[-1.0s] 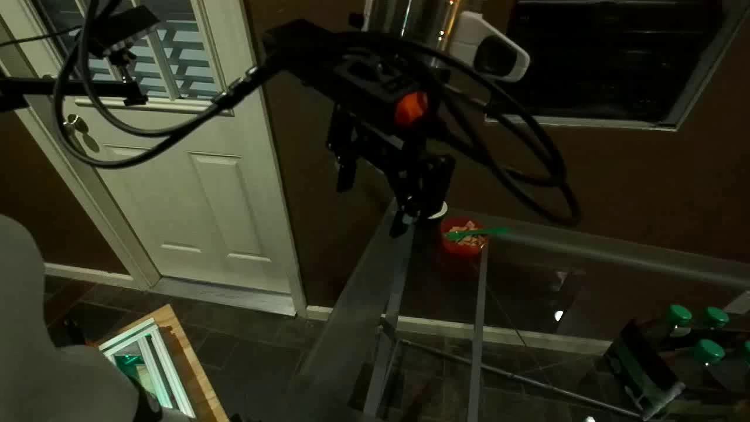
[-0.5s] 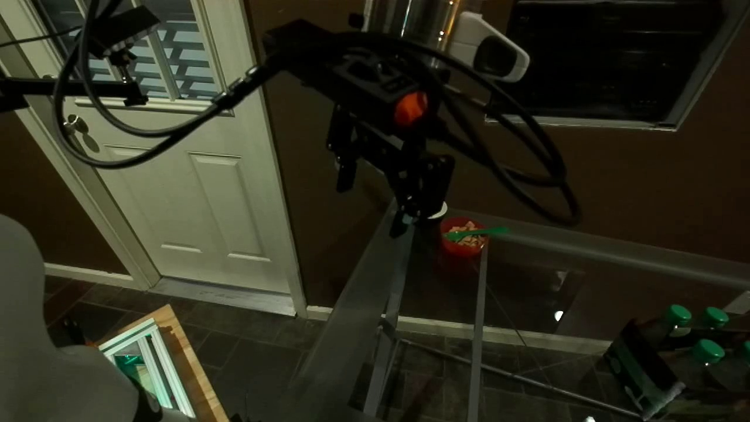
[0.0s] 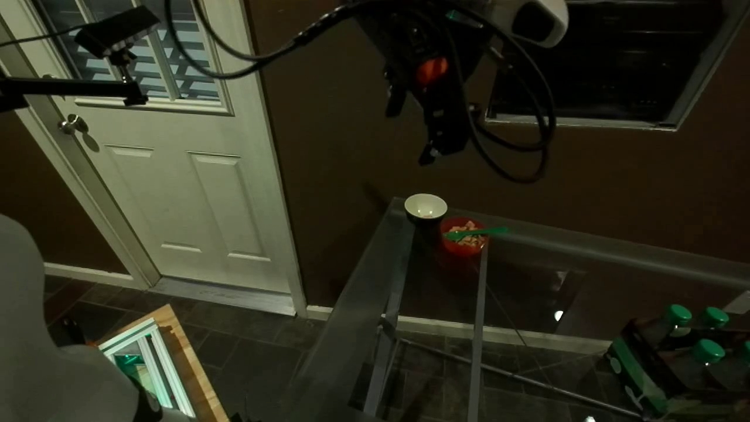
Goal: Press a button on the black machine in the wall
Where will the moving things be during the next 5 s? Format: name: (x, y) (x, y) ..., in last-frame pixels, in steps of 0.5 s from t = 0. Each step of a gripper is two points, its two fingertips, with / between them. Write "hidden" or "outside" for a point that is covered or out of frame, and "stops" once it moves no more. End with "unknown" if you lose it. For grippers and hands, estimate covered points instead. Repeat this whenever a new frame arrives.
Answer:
black robot gripper: (391, 115)/(425, 163) (466, 67)/(497, 104) (511, 39)/(543, 71) (521, 34)/(553, 64) (514, 30)/(543, 59) (506, 18)/(532, 44) (508, 12)/(532, 35) (511, 13)/(535, 35) stops

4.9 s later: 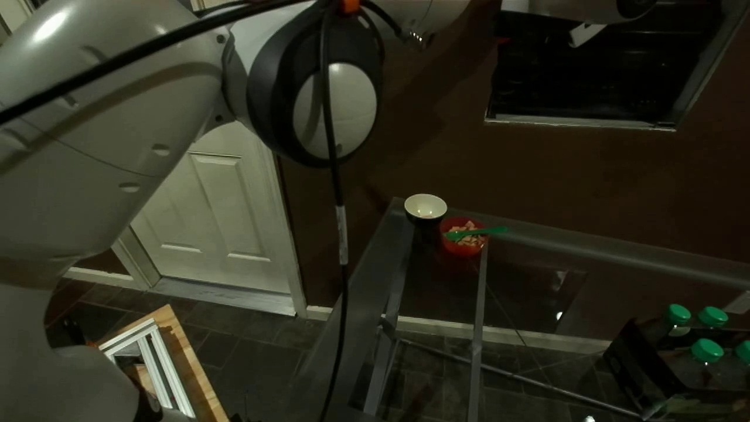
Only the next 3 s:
black robot gripper: (513, 18)/(538, 39) (521, 15)/(546, 35) (528, 12)/(554, 32) (534, 9)/(560, 29) outside outside outside

